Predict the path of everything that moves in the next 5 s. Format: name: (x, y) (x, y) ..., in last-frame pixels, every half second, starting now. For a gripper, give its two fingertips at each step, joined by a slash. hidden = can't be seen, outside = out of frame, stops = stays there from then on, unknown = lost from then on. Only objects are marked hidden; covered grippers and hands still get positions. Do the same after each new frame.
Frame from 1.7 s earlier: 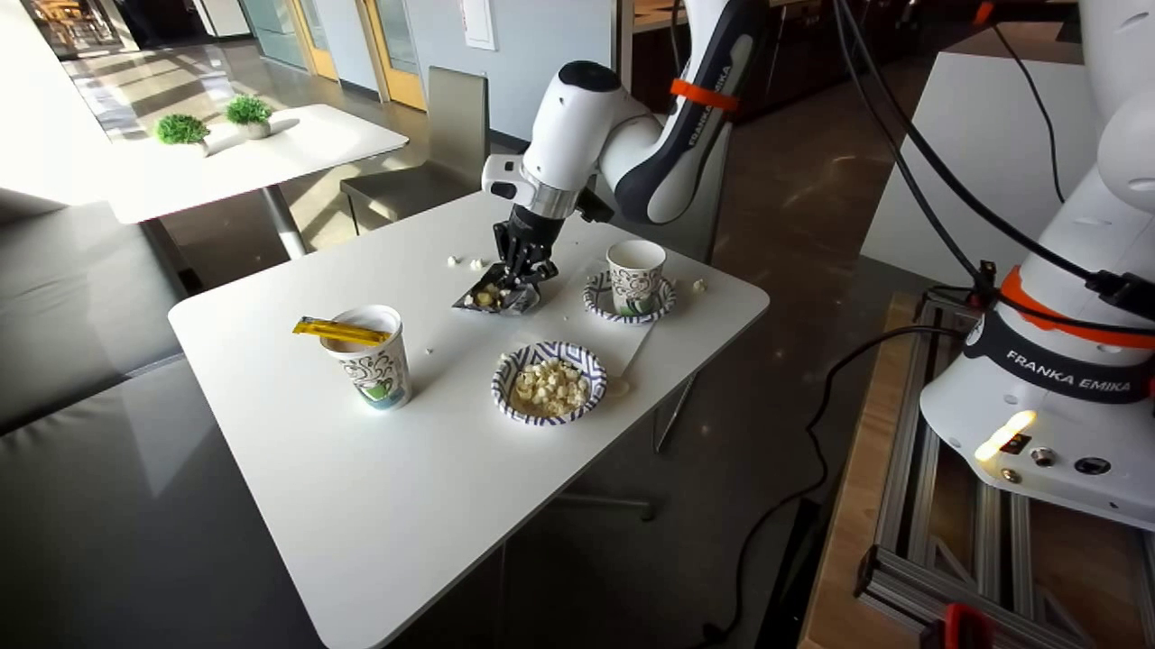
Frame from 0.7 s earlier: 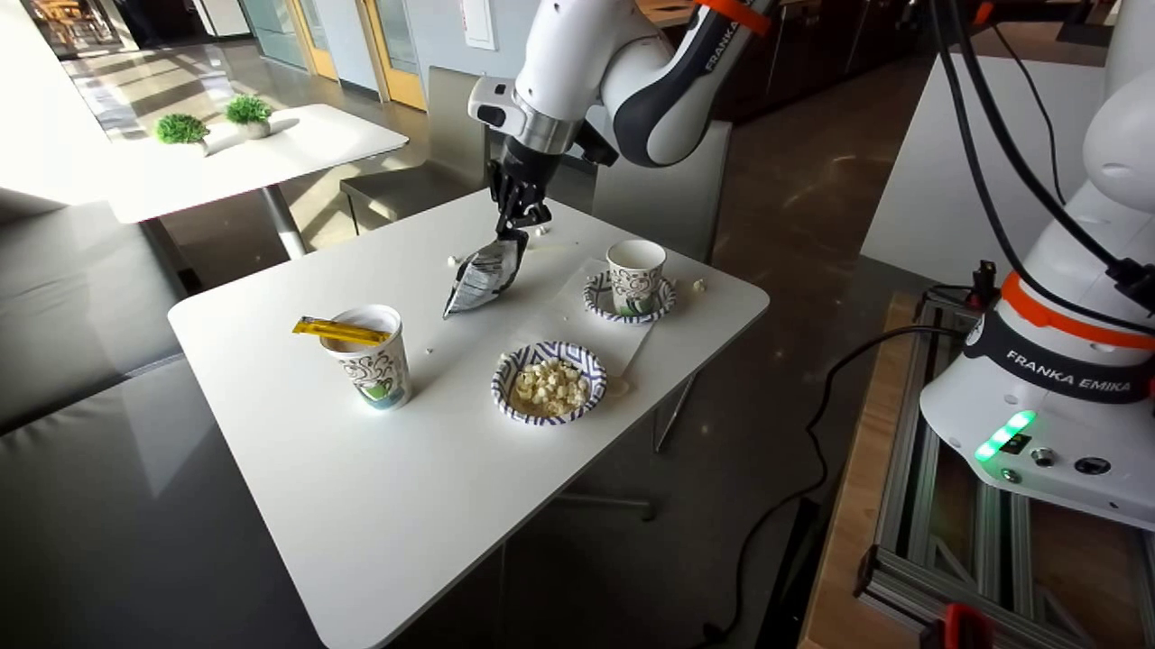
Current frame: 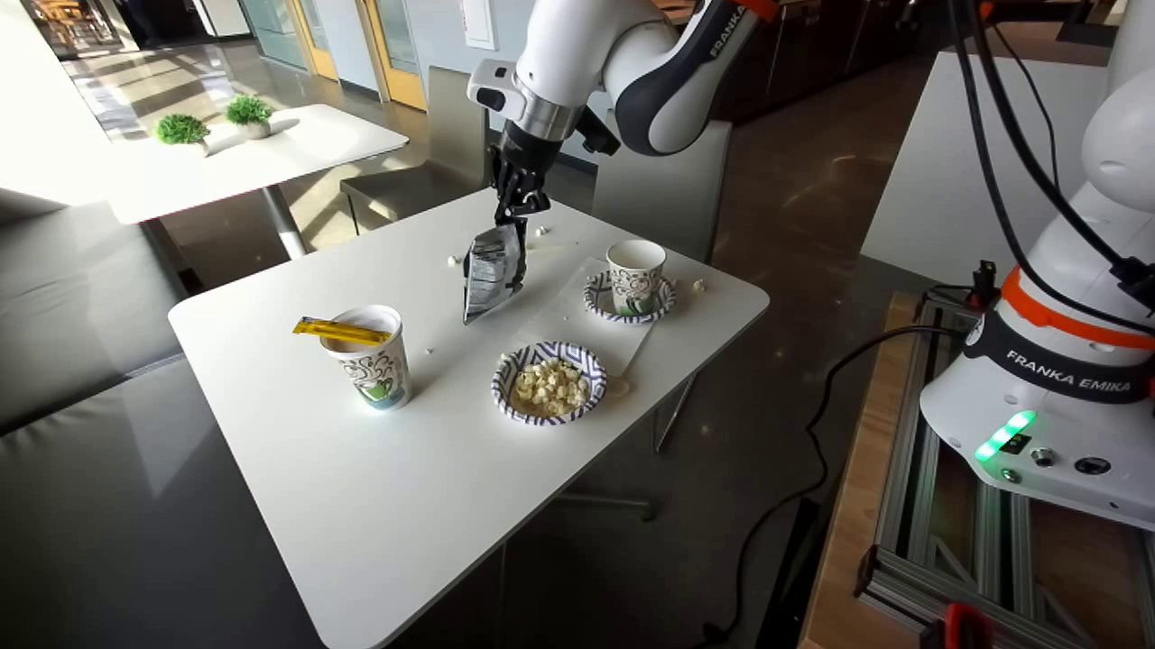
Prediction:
black and yellow snack bag: (493, 269) (499, 272) (506, 276) (512, 280) (513, 286) (504, 287) (483, 289) (471, 291) (473, 294) (481, 297) (485, 301)
gripper: (501, 220)/(501, 221) (510, 226)/(511, 226) (522, 233)/(522, 234) (517, 227)/(528, 242) (514, 216)/(542, 252) (507, 220)/(536, 256) (475, 223)/(505, 260) (461, 229)/(493, 267) (467, 239)/(501, 276) (485, 227)/(521, 265) (518, 249)/(546, 275)

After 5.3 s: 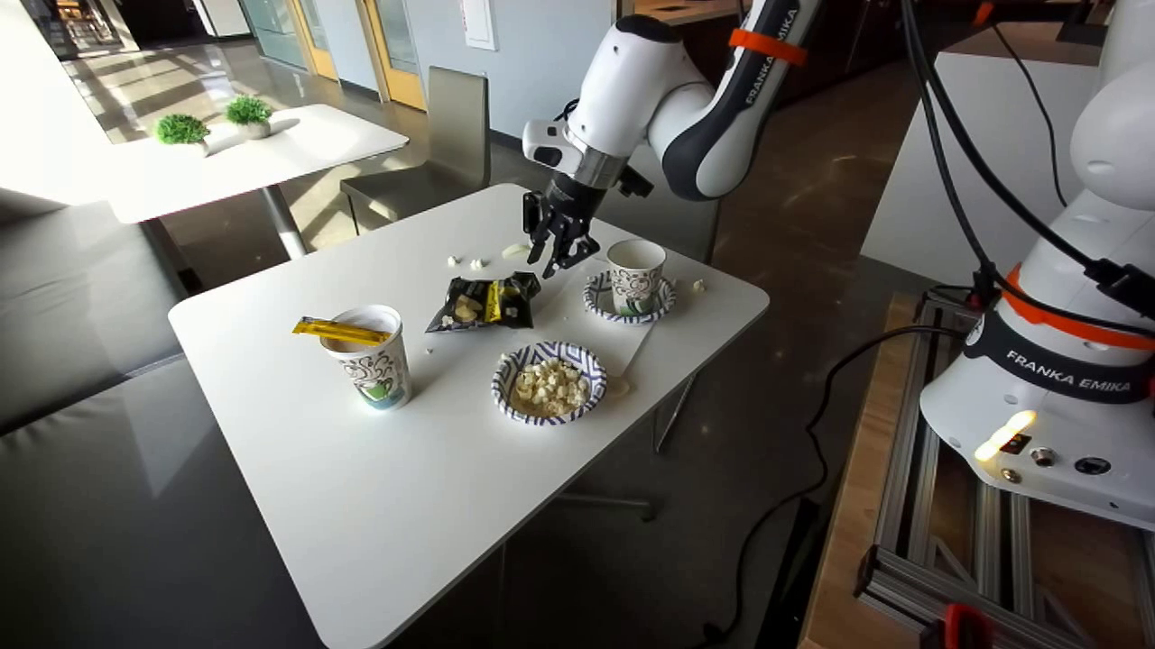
gripper: (531, 262)/(547, 276) (543, 272)/(544, 272) (548, 281)/(549, 281) (538, 281)/(538, 281) (537, 299)/(538, 300) (533, 293)/(533, 293) (536, 290)/(537, 290) (531, 297)/(531, 297) (521, 293)/(522, 293) (521, 292)/(521, 292) (510, 302)/(511, 302)

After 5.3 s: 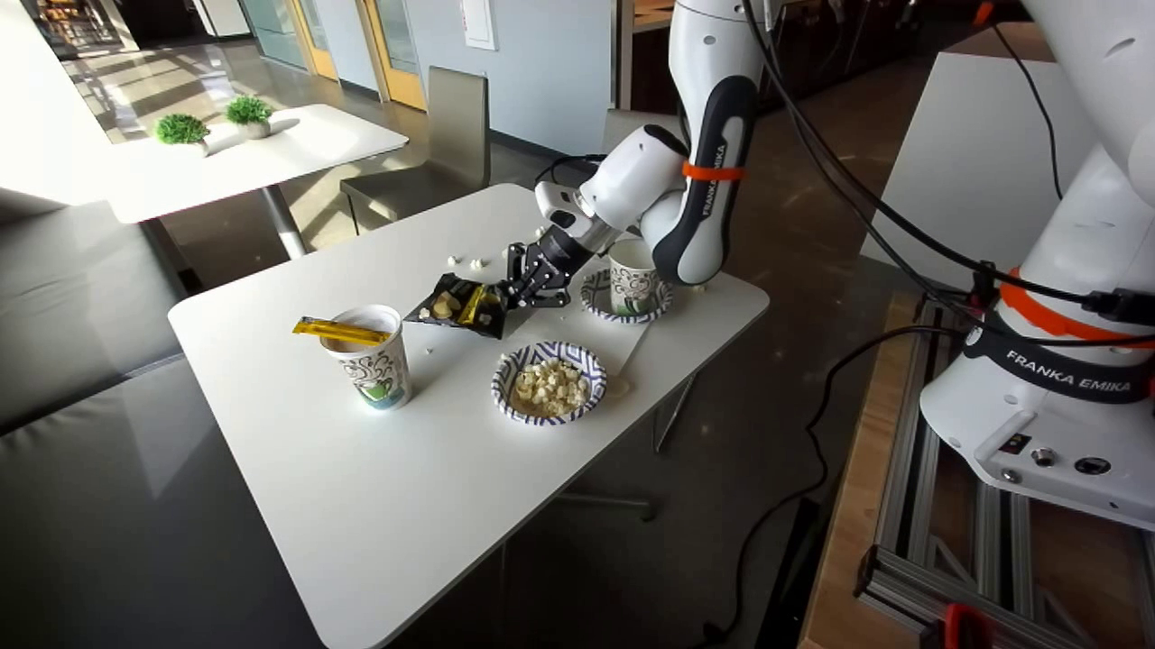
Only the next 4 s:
gripper: (506, 310)/(507, 311) (494, 299)/(515, 322) (493, 286)/(529, 326) (491, 287)/(528, 327) (501, 284)/(536, 327) (499, 257)/(535, 303) (493, 221)/(526, 269) (491, 210)/(521, 259) (497, 192)/(520, 241)

